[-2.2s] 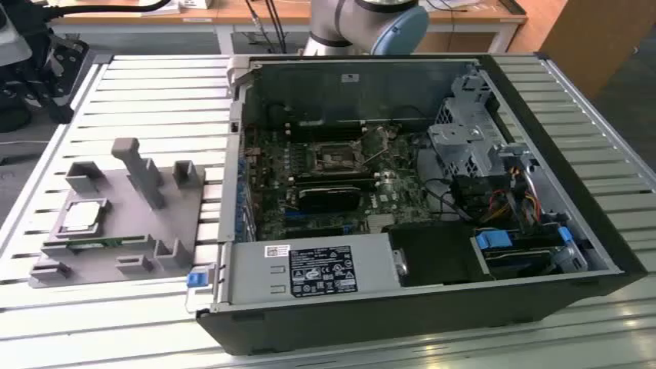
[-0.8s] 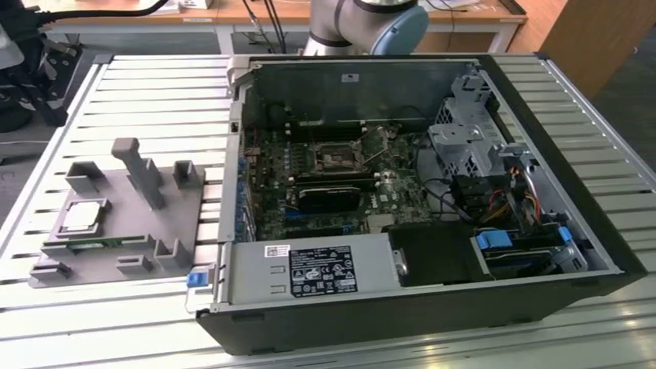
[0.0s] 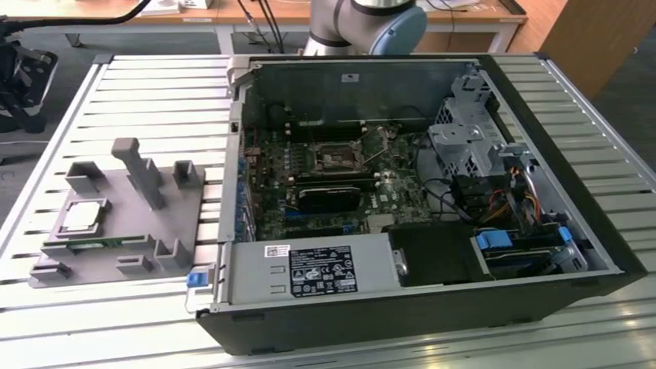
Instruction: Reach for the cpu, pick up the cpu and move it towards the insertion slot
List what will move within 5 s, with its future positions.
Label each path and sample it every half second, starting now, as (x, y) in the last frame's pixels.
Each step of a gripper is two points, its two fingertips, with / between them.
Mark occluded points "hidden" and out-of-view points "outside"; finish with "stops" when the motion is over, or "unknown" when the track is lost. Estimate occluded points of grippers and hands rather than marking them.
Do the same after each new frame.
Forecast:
gripper: (41, 124)/(41, 124) (27, 128)/(26, 128) (35, 132)/(20, 133) (48, 138)/(12, 139) (57, 143)/(8, 145) (62, 148)/(8, 151) (68, 153)/(9, 156) (71, 158)/(13, 162) (75, 163)/(18, 167) (78, 168)/(22, 171) (82, 172)/(27, 176)

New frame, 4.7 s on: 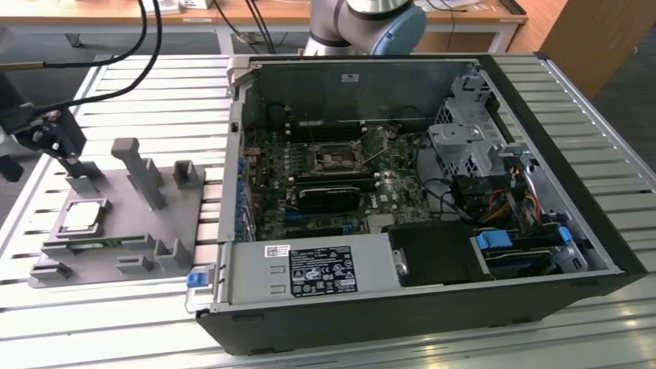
gripper: (80, 170)/(24, 173) (83, 174)/(28, 178) (85, 180)/(31, 184) (88, 186)/(34, 190) (91, 190)/(38, 194) (94, 194)/(42, 198) (97, 198)/(46, 202) (100, 202)/(49, 206) (103, 205)/(53, 209) (105, 208)/(56, 212) (107, 209)/(59, 213)

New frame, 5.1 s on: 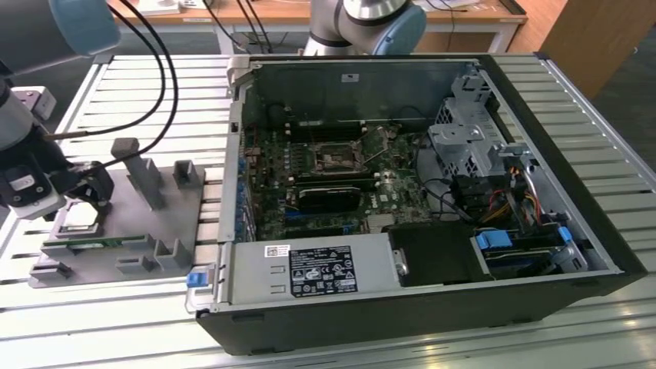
gripper: (107, 209)/(59, 213) (105, 210)/(63, 214) (106, 211)/(64, 214) (107, 211)/(65, 214) (108, 211)/(66, 215) (109, 212)/(67, 216) (108, 213)/(70, 217) stops

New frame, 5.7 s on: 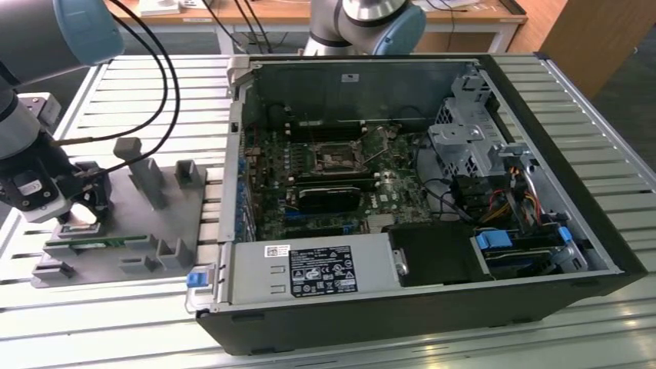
silver square CPU: (83, 214) (81, 213) (80, 211) (78, 209) (76, 207) (73, 204) (70, 202) (66, 198) (63, 195) (59, 191) (56, 188)
gripper: (104, 213)/(73, 216) (101, 210)/(70, 213) (101, 209)/(69, 212) (100, 208)/(68, 211) (98, 206)/(65, 208) (95, 203)/(63, 206) (93, 200)/(60, 203) (90, 196)/(56, 199) (86, 192)/(51, 194) (83, 188)/(48, 191) (80, 185)/(45, 188)

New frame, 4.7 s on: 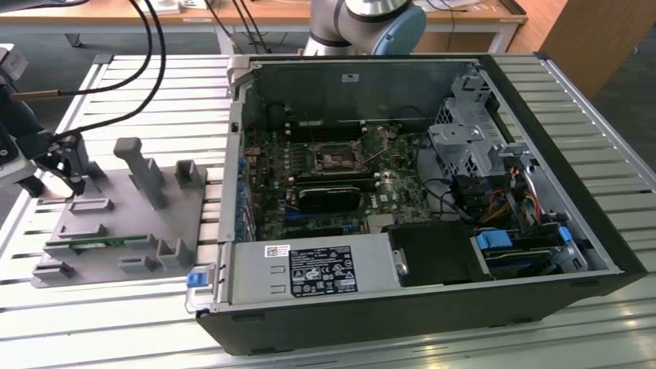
silver square CPU: (57, 190) (56, 187) (54, 185) (52, 182) (50, 180) (48, 178) (46, 176) (44, 174) (42, 171) (40, 169) (38, 167)
gripper: (82, 187)/(47, 189) (80, 184)/(44, 187) (78, 182)/(42, 185) (76, 180)/(40, 183) (75, 178)/(38, 181) (73, 176)/(36, 179) (71, 174)/(34, 177) (70, 172)/(32, 175) (68, 170)/(31, 173) (66, 168)/(29, 170) (65, 166)/(27, 168)

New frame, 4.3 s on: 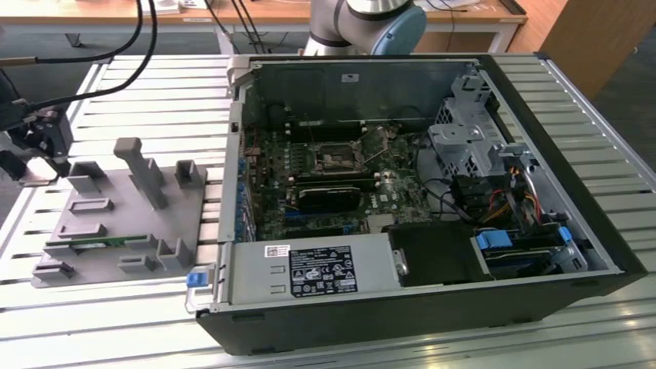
silver square CPU: (41, 170) (39, 168) (37, 166) (36, 165) (34, 162) (31, 159) (27, 155) (23, 151) (17, 144) (11, 137) (6, 131)
gripper: (67, 169)/(29, 171) (65, 166)/(27, 169) (64, 165)/(26, 167) (63, 163)/(25, 166) (62, 161)/(23, 164) (60, 159)/(22, 162) (57, 155)/(18, 158) (53, 149)/(12, 152) (46, 142)/(5, 144) (40, 134)/outside (36, 130)/outside

